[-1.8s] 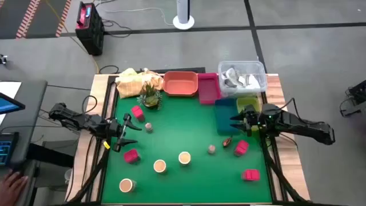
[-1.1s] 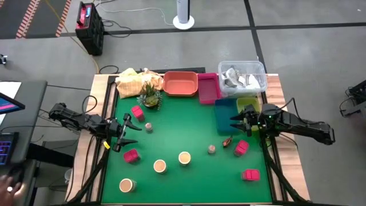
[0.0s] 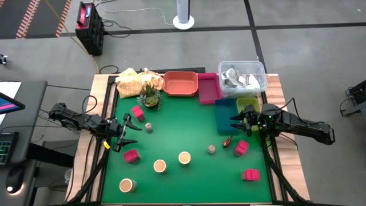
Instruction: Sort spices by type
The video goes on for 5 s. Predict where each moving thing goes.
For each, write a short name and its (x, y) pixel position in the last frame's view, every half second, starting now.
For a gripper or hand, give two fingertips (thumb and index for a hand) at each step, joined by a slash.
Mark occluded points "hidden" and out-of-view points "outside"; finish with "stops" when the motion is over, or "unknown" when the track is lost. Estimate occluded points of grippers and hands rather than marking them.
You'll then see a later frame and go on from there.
small spice shaker with silver cap: (212, 149) (212, 149) (212, 149) (212, 149) (212, 149) (212, 149) hidden hidden hidden hidden (230, 137)
orange-brown spice packet: (227, 141) (227, 141) (227, 141) (227, 141) (227, 141) hidden hidden hidden hidden (234, 140) (236, 139)
robot's left gripper: (142, 133)/(139, 143) (143, 131)/(139, 141) (141, 129)/(138, 139) (141, 124)/(139, 133) (139, 111)/(141, 120) (145, 116)/(147, 126) stops
robot's right gripper: (230, 124)/(230, 118) (230, 124)/(230, 118) (230, 123)/(229, 117) (232, 117)/(230, 112) (225, 122)/(224, 114) (215, 133)/(215, 123) (214, 156)/(211, 145) (214, 155)/(210, 143) (212, 153)/(209, 146) (210, 148)/(208, 144) (222, 143)/(221, 133)

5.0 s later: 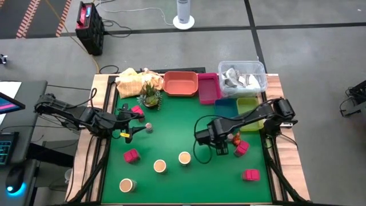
robot's left gripper: (145, 118)/(146, 127) (145, 118)/(146, 127) (145, 118)/(146, 127) (145, 117)/(146, 127) (145, 118)/(146, 127) (145, 117)/(146, 127) (147, 107)/(150, 116) (155, 105)/(158, 113) (157, 101)/(159, 109) (156, 101)/(158, 109) (153, 102)/(156, 110)
robot's right gripper: (222, 143)/(221, 133) (230, 146)/(232, 135) (231, 146)/(233, 135) (218, 152)/(218, 140) (212, 151)/(209, 140) (210, 150)/(208, 142) (204, 125)/(203, 118) (204, 102)/(204, 95) (221, 114)/(223, 107) stops

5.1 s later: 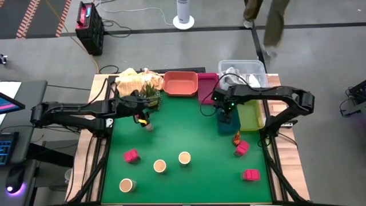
small spice shaker with silver cap: (149, 127) (148, 127) (150, 126) (159, 126) (169, 125) (177, 126) (185, 128) (189, 130) hidden hidden hidden
robot's left gripper: (153, 102)/(156, 110) (147, 119)/(148, 128) (147, 122)/(148, 131) (153, 124)/(154, 131) (168, 120)/(168, 127) (189, 125)/(188, 131) (192, 124)/(189, 134) (178, 115)/(177, 125) (163, 110)/(165, 121) (160, 112)/(161, 122) (160, 112)/(161, 122)
robot's right gripper: (223, 116)/(225, 107) (217, 110)/(219, 101) (211, 119)/(212, 109) (210, 120)/(212, 111) (210, 120)/(212, 111) (214, 126)/(216, 117) (215, 128)/(217, 118) (206, 127)/(207, 117) (189, 133)/(189, 123) (188, 133)/(187, 124) (188, 134)/(187, 127)

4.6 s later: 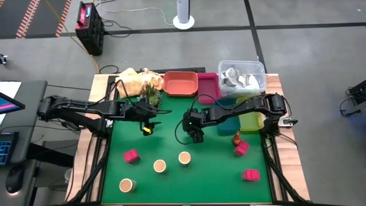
robot's left gripper: (160, 112)/(161, 122) (159, 112)/(161, 122) (163, 111)/(164, 122) (170, 115)/(171, 125) (170, 114)/(171, 125) (164, 112)/(166, 123) stops
robot's right gripper: (188, 134)/(187, 125) (188, 134)/(187, 127) (208, 126)/(209, 118) (223, 123)/(226, 116) (224, 124)/(227, 115) (229, 123)/(236, 115) (239, 135)/(248, 129) (240, 137)/(244, 133) (238, 135)/(238, 134) (237, 138)/(244, 130) (237, 139)/(242, 134)

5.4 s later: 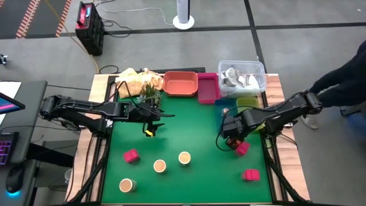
orange-brown spice packet: (232, 142) (239, 128) (240, 114) (246, 116) (249, 117) stops
robot's right gripper: (238, 136)/(238, 135) (242, 120)/(242, 120) (246, 107)/(246, 107) (255, 105)/(255, 105) (250, 113)/(253, 108) (238, 120)/(240, 111) (243, 149)/(240, 137) (248, 152)/(239, 139) (247, 153)/(238, 143) (241, 147)/(235, 141) (216, 123)/(210, 118)

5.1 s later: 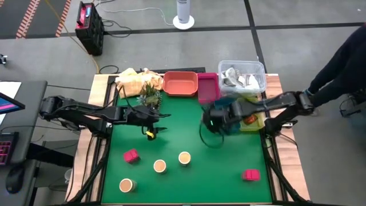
spice container with pink lid: hidden (201, 82) (205, 82) (207, 83) (207, 84) (208, 85) (209, 84) (209, 84) hidden hidden (209, 84)
hand on the right: outside outside (223, 205)/(224, 186) (223, 204)/(225, 184) (224, 203)/(225, 182) (224, 202)/(226, 179) (227, 203)/(228, 179) outside outside outside outside
robot's left gripper: (166, 117)/(167, 128) (162, 108)/(164, 118) (162, 108)/(163, 118) (160, 109)/(161, 119) (160, 109)/(161, 119) (159, 110)/(160, 120) (156, 106)/(158, 116) (143, 109)/(142, 120) (142, 111)/(137, 119) (140, 107)/(135, 115) (140, 110)/(134, 117)
robot's right gripper: (213, 116)/(207, 111) (204, 82)/(203, 74) (205, 80)/(205, 72) (209, 79)/(208, 72) (211, 81)/(210, 74) (209, 86)/(209, 77) (205, 82)/(206, 70) (195, 96)/(195, 85) (196, 107)/(196, 95) (193, 115)/(193, 103) (192, 118)/(193, 106)

